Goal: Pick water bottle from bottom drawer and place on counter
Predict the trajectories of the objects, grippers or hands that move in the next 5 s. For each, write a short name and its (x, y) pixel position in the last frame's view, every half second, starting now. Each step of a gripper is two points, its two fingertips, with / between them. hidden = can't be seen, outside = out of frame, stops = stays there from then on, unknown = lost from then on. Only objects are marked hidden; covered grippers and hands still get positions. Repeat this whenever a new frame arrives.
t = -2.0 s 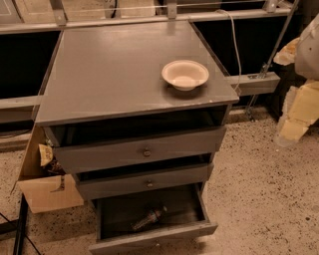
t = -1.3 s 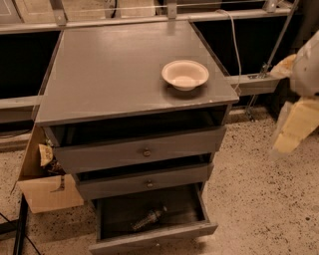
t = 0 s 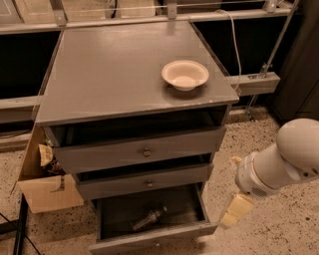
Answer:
robot gripper: (230, 160)/(222, 227) (227, 166)/(220, 231) (219, 175)/(215, 237) (209, 187)/(208, 243) (203, 189)/(203, 244) (198, 188)/(200, 242) (194, 187)/(197, 240) (186, 187)/(191, 234) (178, 188)/(183, 232) (173, 192)/(178, 231) (171, 197)/(175, 230)

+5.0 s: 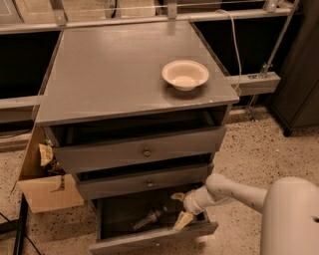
robot gripper: (171, 197)/(175, 230) (166, 201)/(169, 225) (163, 200)/(166, 225) (162, 198)/(165, 225) (160, 196)/(164, 226) (159, 194)/(164, 227) (160, 191)/(169, 233) (159, 193)/(167, 230) (158, 199)/(163, 223) (158, 197)/(164, 224) (159, 195)/(165, 224)

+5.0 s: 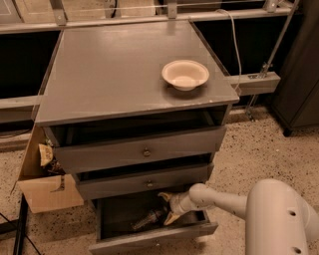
robot gripper: (159, 195)/(165, 224) (157, 194)/(163, 223) (155, 195)/(161, 222) (154, 198)/(160, 223) (152, 201)/(159, 225) (151, 203)/(156, 225) (151, 207)/(155, 223) (151, 207)/(155, 223) (151, 208)/(155, 223) (152, 207)/(155, 222) (154, 206)/(156, 222)

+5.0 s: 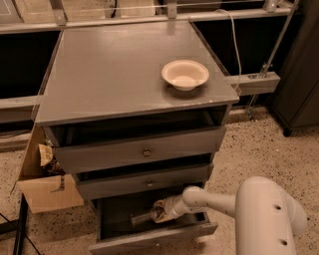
clear plastic water bottle: (148, 216) (151, 213) (153, 213) (152, 212) (151, 209) (149, 207) (151, 199) (152, 196) (155, 186) (159, 179) (159, 179)
robot gripper: (154, 206)/(156, 222) (157, 203)/(159, 219) (159, 202)/(160, 220) (160, 201)/(160, 220) (158, 199)/(159, 218) (157, 196)/(157, 216) (160, 188)/(161, 209) (161, 184)/(161, 205) (165, 174)/(164, 195) (168, 168)/(167, 188) (168, 167)/(167, 188)

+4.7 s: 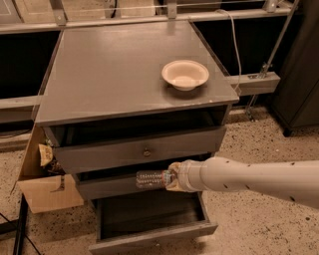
clear plastic water bottle: (159, 179) (159, 179) (160, 179) (161, 178) (161, 176) (160, 171) (160, 165) (161, 159) (160, 147) (158, 130) (156, 108)
robot gripper: (168, 168)/(167, 188) (168, 167)/(168, 188) (168, 167)/(169, 187) (169, 166)/(170, 186) (169, 165)/(170, 184) (169, 160)/(170, 180) (170, 153)/(170, 174) (171, 145)/(171, 167) (171, 133)/(171, 156) (170, 115)/(171, 140) (169, 92)/(170, 119)

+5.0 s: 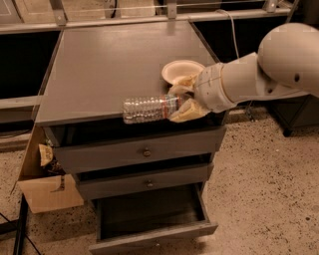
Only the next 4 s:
clear plastic water bottle: (156, 108) (144, 98) (133, 88) (123, 82) (113, 83) (106, 85) stops
robot gripper: (169, 92)/(170, 119) (157, 82)/(159, 108) (145, 73)/(147, 98) (133, 67)/(136, 91) (123, 68)/(125, 91) (116, 70)/(117, 93) stops

